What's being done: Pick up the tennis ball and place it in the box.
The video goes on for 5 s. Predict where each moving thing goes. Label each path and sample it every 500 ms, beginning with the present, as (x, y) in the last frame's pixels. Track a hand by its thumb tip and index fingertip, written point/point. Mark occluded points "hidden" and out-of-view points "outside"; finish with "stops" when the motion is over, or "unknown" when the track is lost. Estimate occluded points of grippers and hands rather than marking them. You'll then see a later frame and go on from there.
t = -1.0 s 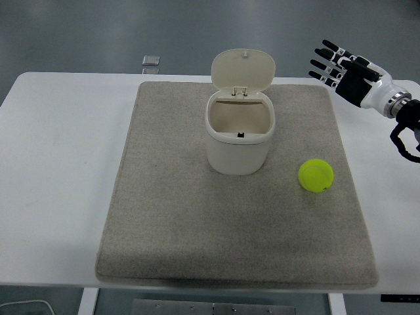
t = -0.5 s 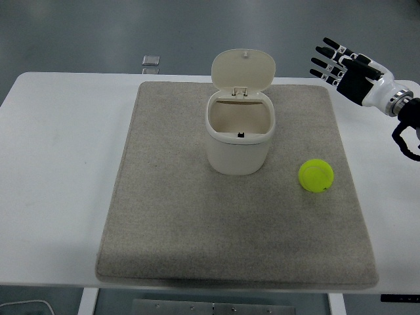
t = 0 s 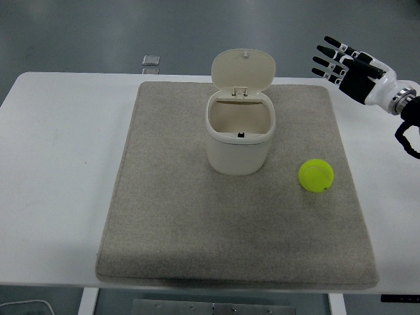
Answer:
black and white robot hand: (344, 62)/(325, 38) (345, 62)/(324, 36) (350, 74)/(336, 48) (351, 71)/(351, 42) (371, 76)/(368, 41) (390, 86)/(380, 46) (402, 112)/(386, 67) (405, 136)/(383, 87) (372, 168)/(349, 123) (344, 186)/(323, 143) (327, 194)/(306, 152)

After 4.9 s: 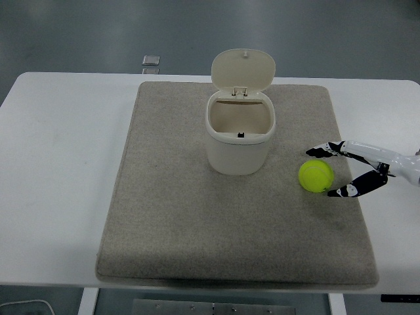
yellow-green tennis ball: (316, 175) (316, 175) (316, 175) (315, 172) (312, 137) (276, 110) (257, 104) (247, 120) (244, 131) stops
black and white robot hand: (328, 194)/(306, 152) (325, 194)/(305, 152) (316, 196)/(296, 159) (314, 190)/(298, 160) (312, 157)/(292, 123) (278, 132)/(255, 97) (258, 124)/(236, 91) (259, 129)/(232, 85) (289, 126)/(261, 78) (311, 106)/(299, 66) (327, 82)/(326, 57)

